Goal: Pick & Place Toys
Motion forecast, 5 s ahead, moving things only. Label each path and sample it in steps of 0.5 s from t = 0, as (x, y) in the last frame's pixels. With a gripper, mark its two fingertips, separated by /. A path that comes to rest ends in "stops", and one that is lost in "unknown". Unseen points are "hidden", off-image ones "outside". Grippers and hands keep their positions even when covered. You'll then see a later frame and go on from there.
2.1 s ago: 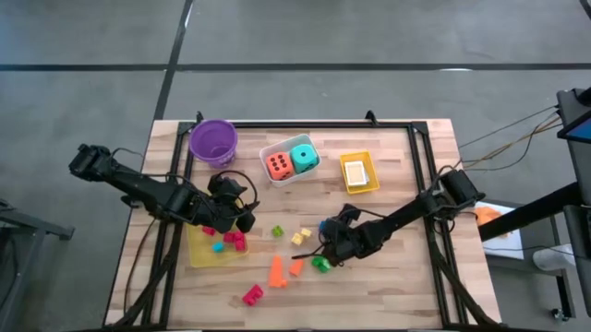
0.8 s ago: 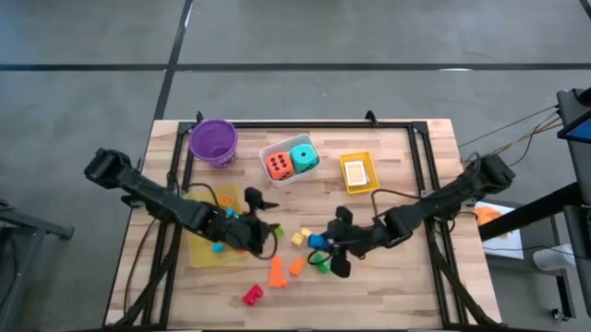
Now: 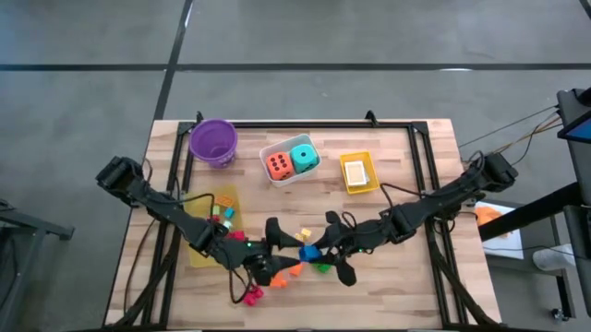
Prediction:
blue toy block: (310, 253) (307, 252) (307, 253) (307, 253) (307, 253) (306, 259) (304, 270) (269, 307) (250, 321) stops
robot's left gripper: (305, 244)/(301, 260) (306, 250)/(301, 266) (309, 252)/(303, 268) (310, 253)/(304, 267) (308, 253)/(305, 262) (307, 255)/(304, 260) (305, 256)/(304, 257) (301, 249)/(301, 249) (270, 254)/(269, 255) (259, 268)/(258, 270) (247, 284)/(246, 293)
robot's right gripper: (309, 259)/(308, 251) (307, 259)/(305, 251) (307, 259)/(305, 251) (307, 259)/(305, 251) (307, 260)/(305, 252) (307, 262)/(305, 251) (308, 268)/(305, 257) (308, 257)/(307, 253) (312, 265)/(312, 265) (310, 264)/(310, 263) (309, 260)/(309, 260)

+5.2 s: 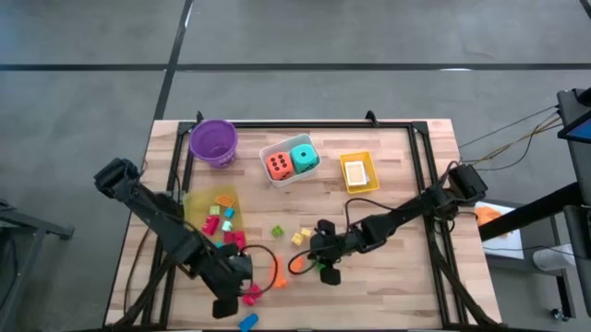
robot's left gripper: (242, 286)/(242, 296) (236, 287)/(238, 296) (238, 317)/(243, 324) (244, 330)/outside (242, 326)/outside (241, 326)/outside (239, 321)/outside (239, 319)/outside (242, 318)/outside (240, 316)/(250, 330) (239, 321)/(244, 328)
robot's right gripper: (308, 258)/(308, 258) (308, 246)/(308, 245) (319, 256)/(319, 255) (327, 274)/(327, 273) (330, 279)/(330, 279) stops

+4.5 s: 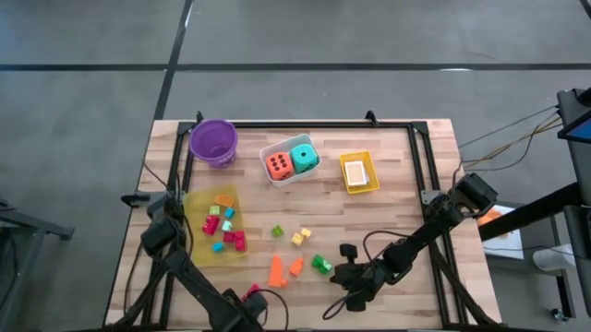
robot's left gripper: (240, 316)/(250, 330) (239, 321)/(244, 328) (239, 321)/(244, 328) (224, 249)/(232, 253) (222, 233)/(228, 237) (225, 239)/(229, 245) (227, 241)/(231, 246) (226, 244)/(229, 249) (223, 245)/(227, 251) (224, 242)/(233, 254) (220, 240)/(229, 253)
robot's right gripper: (331, 281)/(331, 281) (331, 282)/(331, 282) (332, 284)/(332, 283) (333, 288)/(333, 288) (332, 276)/(332, 276) (329, 271)/(329, 270) (327, 270)/(327, 270) (325, 270)/(325, 269) stops

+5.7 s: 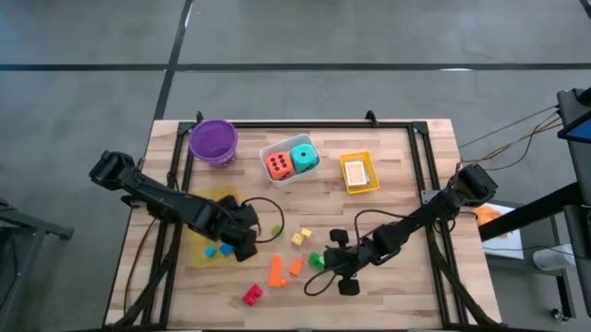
robot's left gripper: (246, 220)/(252, 237) (265, 210)/(271, 228) (267, 207)/(272, 226) (267, 207)/(273, 225) (267, 207)/(274, 226) (267, 207)/(274, 226) (267, 207)/(274, 226) (267, 208)/(274, 226) (267, 208)/(274, 226) (267, 208)/(274, 225) (288, 228)/(284, 248)
robot's right gripper: (325, 268)/(325, 267) (320, 264)/(320, 264) (321, 269)/(321, 261) (322, 267)/(324, 254) (320, 270)/(323, 258) (312, 270)/(316, 256) (307, 258)/(313, 246) (309, 258)/(315, 247) (311, 255)/(313, 252) stops

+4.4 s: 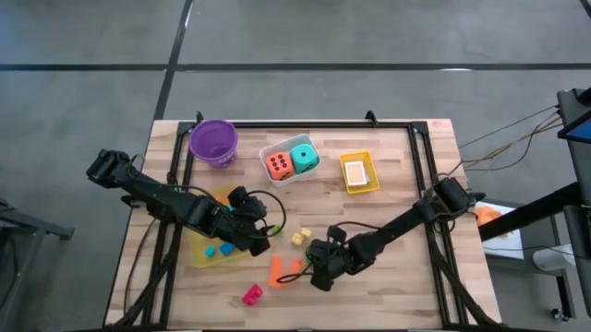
green toy block: (312, 259) (311, 261) (303, 254) (297, 251) (294, 253) (292, 257) (290, 259) (288, 253) (286, 241) (268, 232) hidden
robot's left gripper: (267, 208)/(275, 225) (285, 222)/(284, 242) (295, 234)/(290, 254) (296, 240)/(290, 261) (296, 242)/(289, 263) (295, 248)/(289, 265) (293, 253)/(288, 265) (292, 254)/(290, 259) (290, 250)/(290, 251) (260, 238)/(260, 239) (229, 238)/(229, 238)
robot's right gripper: (314, 258)/(315, 255) (314, 260)/(315, 256) (304, 256)/(304, 251) (299, 253)/(299, 248) (295, 254)/(296, 249) (294, 254)/(294, 250) (293, 253)/(293, 253) (292, 254)/(292, 253) (293, 255)/(293, 254) (313, 260)/(313, 259) (322, 265)/(322, 264)

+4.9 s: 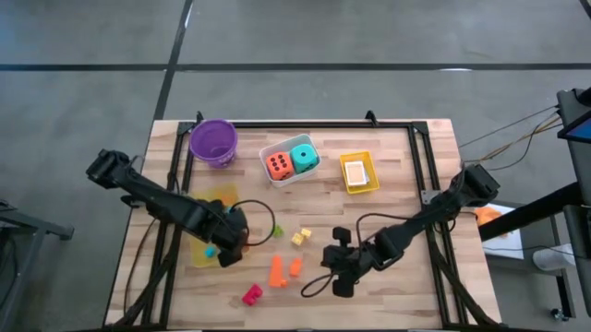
robot's left gripper: (232, 236)/(233, 236) (228, 240)/(228, 240) (227, 241)/(227, 242) (227, 242)/(227, 243) (230, 242)/(233, 247) (225, 238)/(232, 252) (245, 226)/(248, 242) (272, 218)/(276, 228) (274, 221)/(279, 235) stops

